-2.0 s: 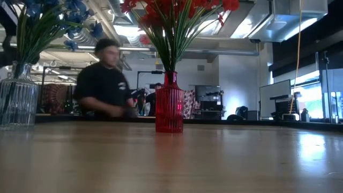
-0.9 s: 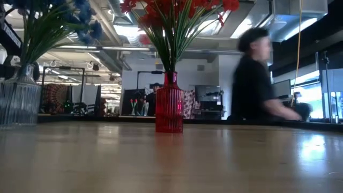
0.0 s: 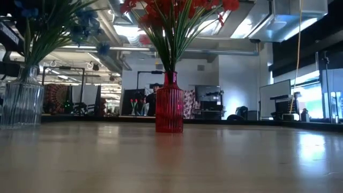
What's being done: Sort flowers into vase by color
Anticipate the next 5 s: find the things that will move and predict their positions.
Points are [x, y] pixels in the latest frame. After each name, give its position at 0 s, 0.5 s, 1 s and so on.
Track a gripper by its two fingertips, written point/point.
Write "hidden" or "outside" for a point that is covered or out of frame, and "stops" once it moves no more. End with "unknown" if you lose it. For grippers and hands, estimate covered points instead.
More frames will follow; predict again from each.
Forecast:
clear ribbed glass vase: [24, 99] [20, 98] [20, 98] [20, 98] [20, 98] [20, 98] [20, 98] [19, 98] [15, 98] stops
bunch of blue flowers: [49, 33] [47, 32] [46, 31] [46, 30] [46, 30] [46, 30] [46, 30] [44, 30] [39, 31] stops
robot's left gripper: [59, 5]/[59, 5] outside outside outside outside outside outside outside outside outside outside

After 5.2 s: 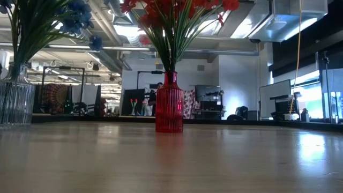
robot's left gripper: outside outside outside [83, 28]/[84, 27] [83, 65]/[83, 64] [95, 73]/[95, 72] [92, 73]/[93, 73] [97, 70]/[97, 69] stops
robot's right gripper: outside outside outside outside outside outside/[278, 5] [277, 38]/[268, 46] [282, 69]/[273, 75] [282, 70]/[273, 75] [282, 66]/[273, 72] [282, 66]/[273, 72]

